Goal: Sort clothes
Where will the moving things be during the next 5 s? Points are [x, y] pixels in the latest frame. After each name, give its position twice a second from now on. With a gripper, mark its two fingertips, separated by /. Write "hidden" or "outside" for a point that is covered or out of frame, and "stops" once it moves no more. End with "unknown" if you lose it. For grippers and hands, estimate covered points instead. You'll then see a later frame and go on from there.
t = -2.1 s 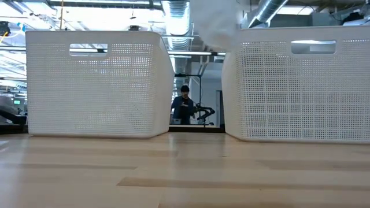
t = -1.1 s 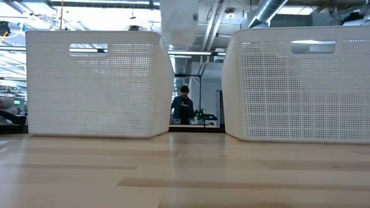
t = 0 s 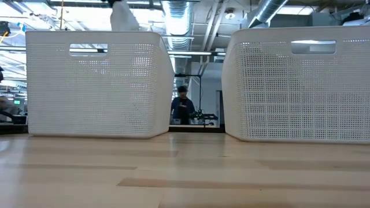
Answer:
white cloth: [126, 36] [120, 78] hidden hidden hidden hidden hidden hidden hidden hidden hidden
left gripper: [114, 8]/[120, 5] [117, 51]/[123, 49] [108, 65]/[131, 60] [114, 42]/[123, 35] [117, 28]/[119, 20] outside outside outside outside outside outside

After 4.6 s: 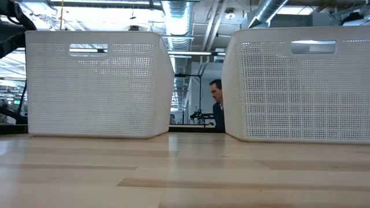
left gripper: outside outside outside [14, 34]/[21, 34] [33, 47]/[40, 47] [35, 51]/[42, 51] [35, 63]/[42, 63] stops
right gripper: outside outside [342, 32]/[349, 31] [325, 46]/[332, 45] [317, 54]/[324, 53] [321, 57]/[328, 56] [324, 69]/[331, 68] [326, 74]/[333, 73] [327, 77]/[334, 77] [328, 81]/[335, 80] [328, 81]/[335, 80]

